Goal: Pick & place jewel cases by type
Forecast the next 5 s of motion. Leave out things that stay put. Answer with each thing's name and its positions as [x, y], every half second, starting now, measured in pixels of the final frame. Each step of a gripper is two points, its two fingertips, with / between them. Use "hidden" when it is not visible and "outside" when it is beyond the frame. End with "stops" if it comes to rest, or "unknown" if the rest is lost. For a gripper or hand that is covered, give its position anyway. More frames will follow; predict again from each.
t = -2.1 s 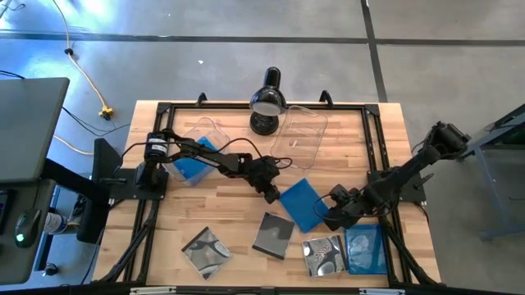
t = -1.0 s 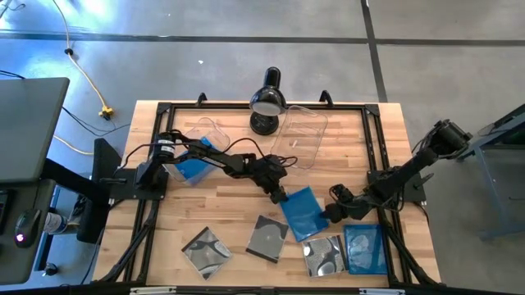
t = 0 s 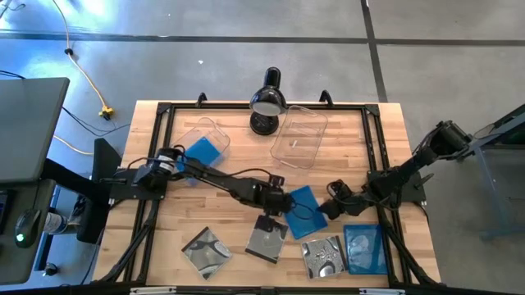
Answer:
blue jewel case: [303, 213] [307, 214] [308, 213] [307, 210] [305, 207] [300, 199] [264, 166] [233, 163] [202, 161] stops
robot's left gripper: [282, 197]/[280, 204] [284, 199]/[282, 206] [289, 196]/[287, 203] [286, 188]/[284, 195] [275, 169]/[274, 176] [254, 138]/[255, 145] [222, 105]/[227, 113] [207, 94]/[214, 103] stops
robot's right gripper: [318, 207]/[323, 204] [317, 206]/[321, 203] [313, 206]/[317, 202] [310, 205]/[312, 202] [306, 201]/[306, 199] [304, 192]/[304, 191] [270, 162]/[271, 161] [214, 147]/[215, 146] [200, 149]/[201, 148] [202, 153]/[202, 151] [212, 152]/[211, 150]

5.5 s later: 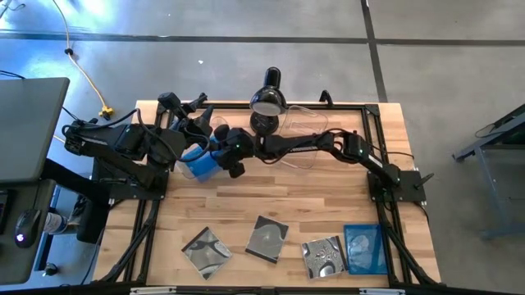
blue jewel case: [365, 249] [365, 249] [365, 249] [365, 249] [365, 249] [365, 249] [362, 245] [345, 228] [322, 210] [315, 205] [315, 204]
robot's left gripper: [207, 95]/[213, 103] [207, 95]/[213, 103] [208, 98]/[215, 106] [210, 131]/[214, 139] [210, 142]/[214, 150] [213, 145]/[217, 153] [217, 147]/[220, 155] [217, 145]/[220, 153] [222, 149]/[225, 158] [246, 185]/[247, 189] [274, 212]/[274, 215]
robot's right gripper: [213, 156]/[211, 151] [211, 169]/[208, 161] [232, 171]/[229, 164] [292, 198]/[292, 190] [338, 237]/[338, 231] [363, 238]/[363, 237] [354, 224]/[354, 224] [329, 212]/[329, 212] [293, 197]/[293, 197] [310, 202]/[310, 202] [325, 200]/[325, 198]

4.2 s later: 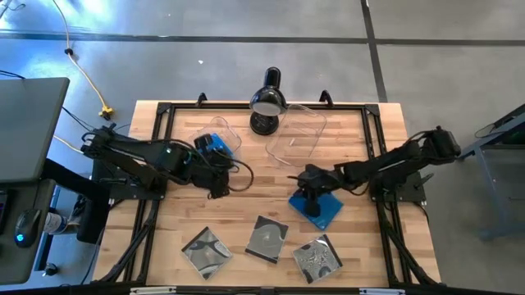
robot's left gripper: [227, 158]/[229, 166] [260, 195]/[261, 197] [279, 210]/[278, 216] [299, 213]/[295, 222] [303, 210]/[303, 221] [305, 207]/[303, 216] [304, 204]/[302, 214] [306, 213]/[303, 222] [303, 210]/[301, 218] [305, 201]/[303, 209] [304, 216]/[301, 225]
robot's right gripper: [294, 196]/[294, 196] [323, 202]/[323, 202] [324, 202]/[325, 198] [322, 198]/[324, 194] [326, 195]/[329, 190] [326, 197]/[328, 193] [326, 196]/[328, 192] [326, 195]/[328, 192] [325, 195]/[327, 192] [320, 200]/[321, 197] [323, 197]/[325, 193]

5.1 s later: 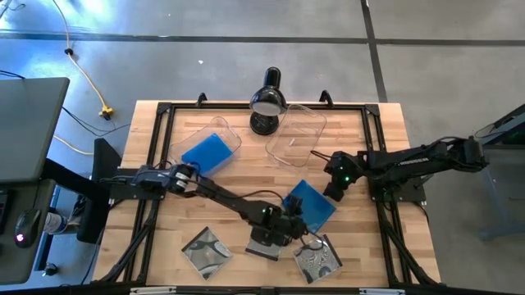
blue jewel case: [309, 206] [311, 205] [313, 203] [314, 203] [314, 202] [316, 202] [317, 202] [317, 201] [317, 199] [308, 204] [304, 206]
robot's left gripper: [303, 215]/[300, 224] [304, 211]/[301, 220] [308, 205]/[305, 214] [309, 204]/[305, 212] [310, 201]/[306, 209] [315, 200]/[312, 207] [316, 208]/[315, 209] [315, 205]/[315, 205] [314, 199]/[313, 200] [326, 192]/[324, 195] [310, 189]/[309, 192]
robot's right gripper: [323, 195]/[325, 192] [324, 195]/[326, 191] [324, 197]/[326, 193] [326, 200]/[327, 196] [327, 200]/[328, 196] [326, 200]/[328, 197] [325, 200]/[327, 197] [323, 200]/[324, 197] [322, 202]/[323, 199] [320, 205]/[320, 203] [318, 202]/[317, 199]

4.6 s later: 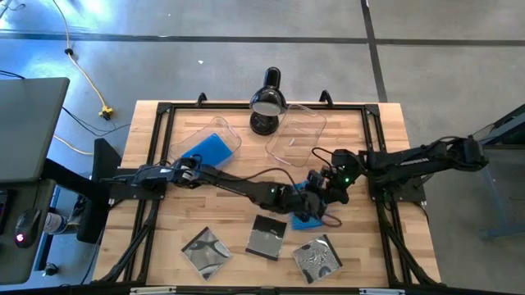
blue jewel case: [306, 206] [303, 206] [301, 207] [298, 207] [297, 207] [297, 207] [297, 207] [296, 206] [296, 206] [297, 205] [295, 200]
robot's left gripper: [326, 190]/[325, 193] [299, 198]/[299, 202] [278, 190]/[276, 199] [253, 165]/[252, 171] [243, 167]/[244, 171] [268, 188]/[269, 194] [274, 180]/[276, 188] [278, 181]/[280, 189] [280, 182]/[283, 189] [280, 184]/[283, 191] [279, 189]/[283, 195]
robot's right gripper: [320, 205]/[319, 203] [318, 202]/[318, 198] [319, 209]/[318, 204] [318, 211]/[318, 205] [322, 222]/[322, 216] [319, 220]/[319, 213] [311, 221]/[310, 215] [312, 220]/[310, 213] [313, 226]/[311, 220] [314, 225]/[312, 219] [313, 217]/[311, 211]

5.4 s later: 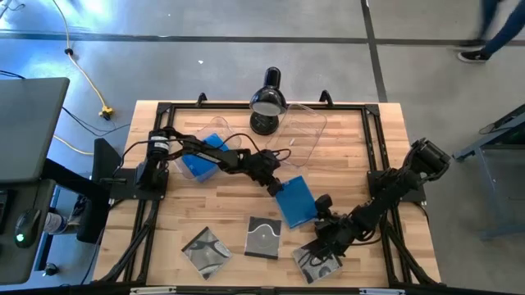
blue jewel case: [296, 202] [294, 201] [292, 202] [292, 200] [290, 201] [285, 199] [273, 186] [250, 170] [220, 151] [208, 156] [204, 161]
robot's left gripper: [278, 188]/[282, 193] [279, 191]/[282, 197] [277, 196]/[280, 202] [283, 203]/[285, 208] [282, 206]/[283, 206] [278, 206]/[278, 207] [266, 185]/[266, 186] [245, 177]/[245, 178] [211, 150]/[212, 151] [192, 149]/[192, 151] [198, 152]/[197, 153]
robot's right gripper: [314, 221]/[312, 215] [308, 214]/[306, 209] [307, 214]/[306, 208] [306, 211]/[305, 205] [306, 213]/[305, 207] [305, 213]/[305, 207] [311, 199]/[314, 193] [311, 199]/[313, 192] [307, 196]/[309, 189] [302, 196]/[304, 188] [301, 197]/[303, 190]

